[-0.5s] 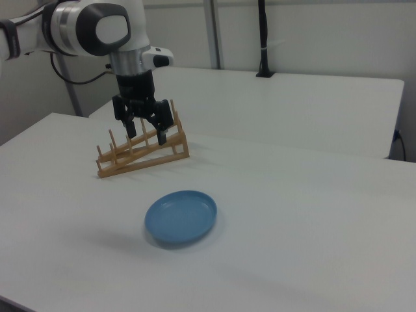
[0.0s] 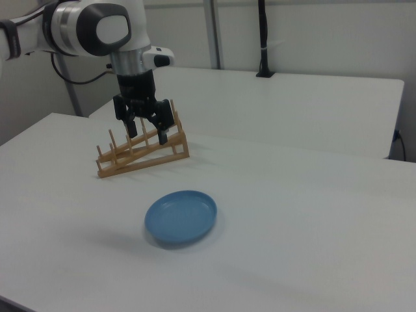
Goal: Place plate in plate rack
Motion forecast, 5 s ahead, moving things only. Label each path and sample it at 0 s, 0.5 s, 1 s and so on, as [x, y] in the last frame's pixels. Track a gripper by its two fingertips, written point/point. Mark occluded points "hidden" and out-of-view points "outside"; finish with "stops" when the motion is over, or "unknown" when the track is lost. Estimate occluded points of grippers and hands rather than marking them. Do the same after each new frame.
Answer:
blue plate: [181, 217] [181, 217] [181, 217] [181, 217] [181, 217] [181, 217] [181, 217] [180, 202] [178, 174] [176, 147] [163, 123]
gripper: [164, 144]/[136, 138] [164, 144]/[136, 138] [171, 140]/[144, 135] [175, 145]/[148, 140] [199, 173]/[170, 168] [224, 199]/[196, 196] [227, 216]/[206, 215] [220, 216]/[215, 216] [220, 208]/[217, 208] [213, 151]/[211, 151] [186, 81]/[184, 82]

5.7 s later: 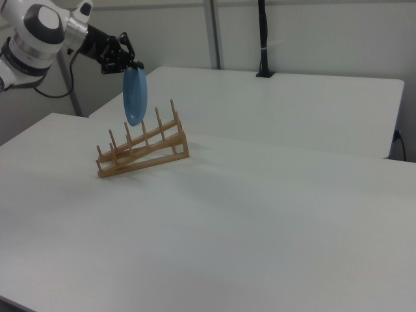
blue plate: [135, 96] [121, 103] [115, 111] [115, 116] [114, 118] [117, 134] [111, 135] [115, 134] [120, 134] [123, 134] [124, 133]
gripper: [143, 67]/[142, 69] [127, 76]/[127, 78] [117, 87]/[116, 88] [110, 89]/[110, 91] [111, 92]/[111, 93] [119, 97]/[116, 106] [115, 87]/[109, 106] [111, 89]/[103, 106] [122, 88]/[114, 105] [138, 88]/[130, 104] [136, 74]/[127, 88]

